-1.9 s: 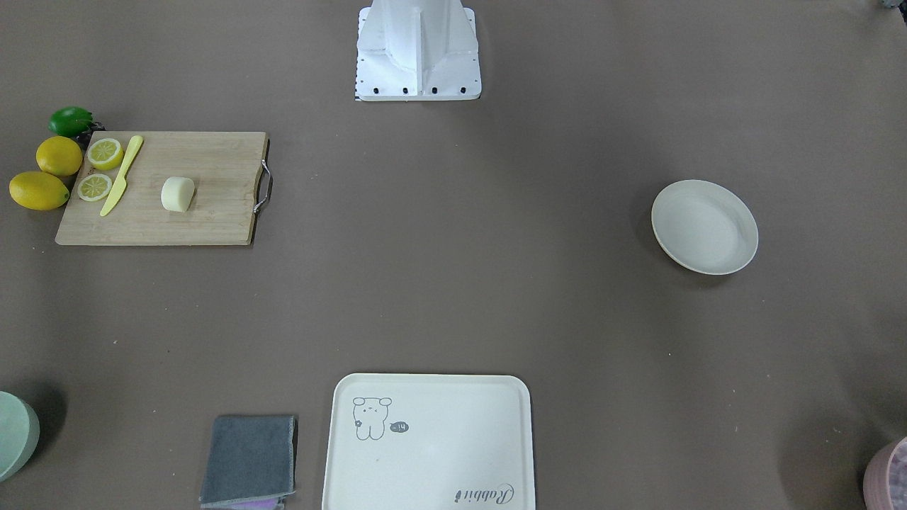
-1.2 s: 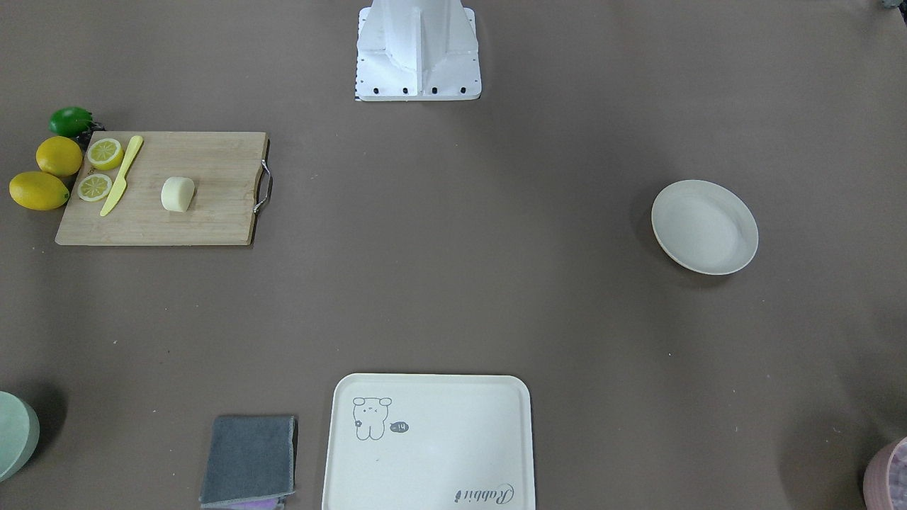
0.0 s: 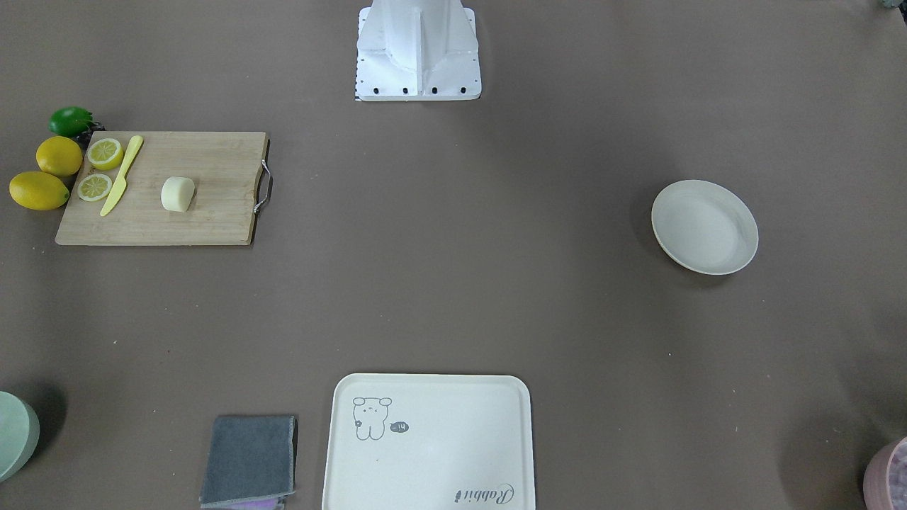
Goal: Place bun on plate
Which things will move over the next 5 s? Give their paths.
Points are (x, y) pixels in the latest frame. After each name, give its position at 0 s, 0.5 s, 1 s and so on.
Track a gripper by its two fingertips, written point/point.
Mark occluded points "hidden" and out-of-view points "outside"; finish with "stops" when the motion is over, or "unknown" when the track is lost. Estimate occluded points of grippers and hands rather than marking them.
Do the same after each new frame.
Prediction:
round cream plate: (704, 227) (704, 227) (704, 227) (704, 227) (704, 227) (704, 227) (704, 227) (704, 227) (703, 228) (696, 232) (641, 237)
robot's left gripper: outside outside outside outside/(857, 259) (846, 262)/(795, 244) (810, 255)/(765, 234) (788, 251)/(750, 231) (776, 253)/(740, 233) (763, 256)/(734, 238) (746, 252)/(744, 250) (724, 263)/(722, 262)

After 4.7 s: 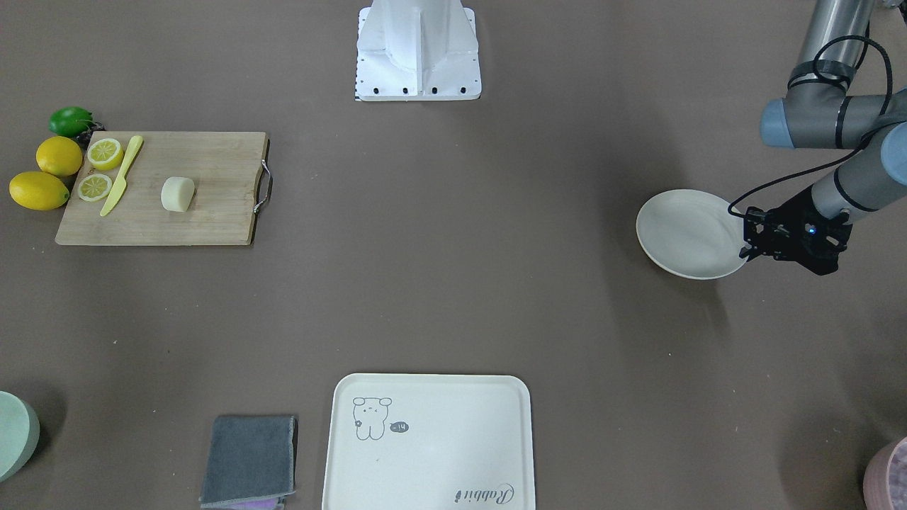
round cream plate: (693, 234) (607, 239) (521, 244) (454, 230) (433, 227) (430, 231) (427, 236) stops
robot's left gripper: (745, 256)/(743, 254) (696, 273)/(694, 272) (592, 267)/(590, 265) (506, 241)/(504, 240) (477, 230)/(475, 229) (476, 233)/(471, 231) (496, 237)/(455, 217) (567, 273)/(517, 250) (679, 304)/(622, 281) (745, 313)/(686, 292) (772, 315)/(712, 295)
robot's right gripper: outside outside outside (6, 294)/outside (16, 292)/outside (20, 292)/outside (23, 287)/outside (42, 285)/outside (87, 268)/(21, 276) (150, 226)/(92, 230) (189, 204)/(135, 208)

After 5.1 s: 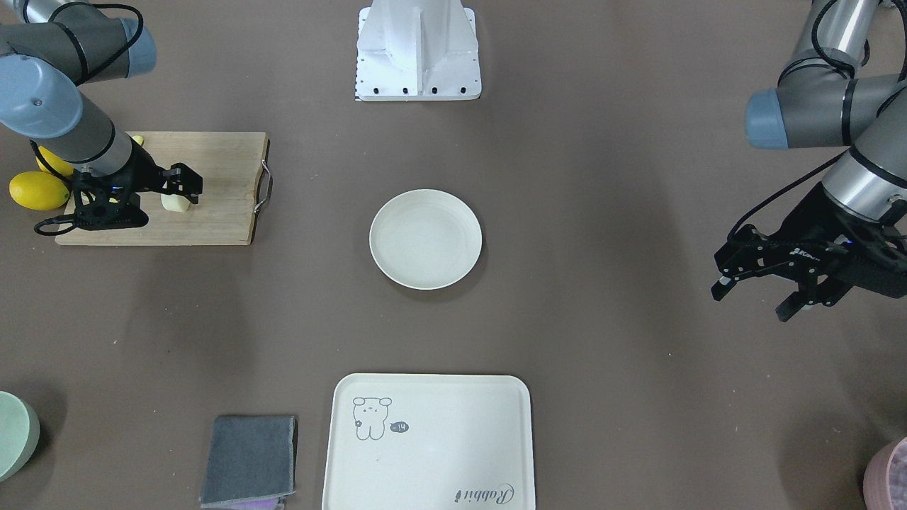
small white bun: (177, 194) (177, 194) (177, 195) (176, 195) (178, 197) (184, 199) (227, 221) (290, 242) (365, 249) (382, 255) (399, 261)
robot's left gripper: (776, 316)/(716, 296) (792, 316)/(731, 297) (800, 313)/(740, 296) (807, 310)/(748, 294) (815, 307)/(757, 292) (824, 312)/(764, 298) (820, 312)/(759, 297) (797, 318)/(740, 302) (783, 317)/(726, 301) (784, 314)/(727, 298) (790, 307)/(735, 291)
robot's right gripper: (193, 200)/(140, 203) (195, 191)/(143, 194) (191, 192)/(139, 195) (189, 193)/(151, 195) (194, 192)/(164, 194) (190, 193)/(185, 194) (206, 215)/(201, 216) (283, 242)/(279, 243) (354, 247)/(350, 249) (414, 225)/(410, 227) (433, 221)/(417, 228)

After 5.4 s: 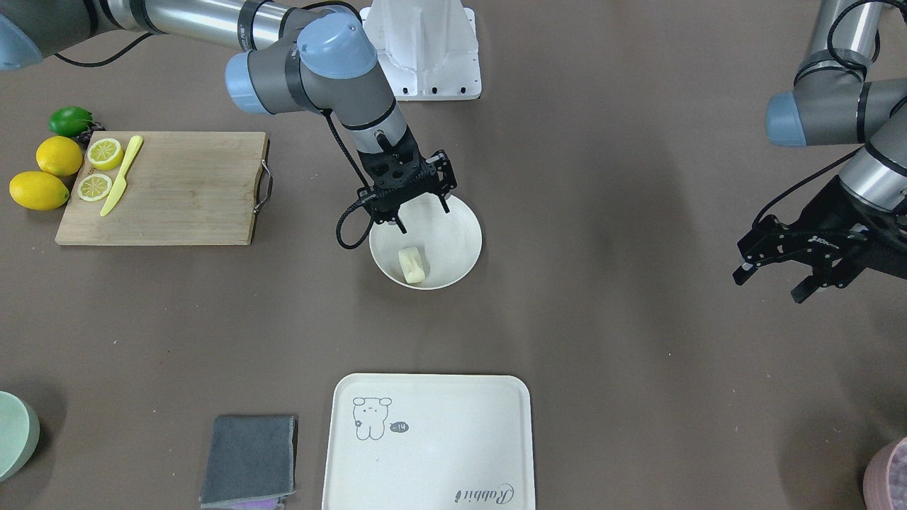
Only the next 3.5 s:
robot's left gripper: (793, 295)/(739, 278) (815, 287)/(759, 271) outside/(855, 282) outside outside outside outside outside
robot's right gripper: (445, 211)/(405, 230) (443, 208)/(393, 230) (348, 256)/(291, 278) (172, 310)/(101, 333) outside outside outside outside

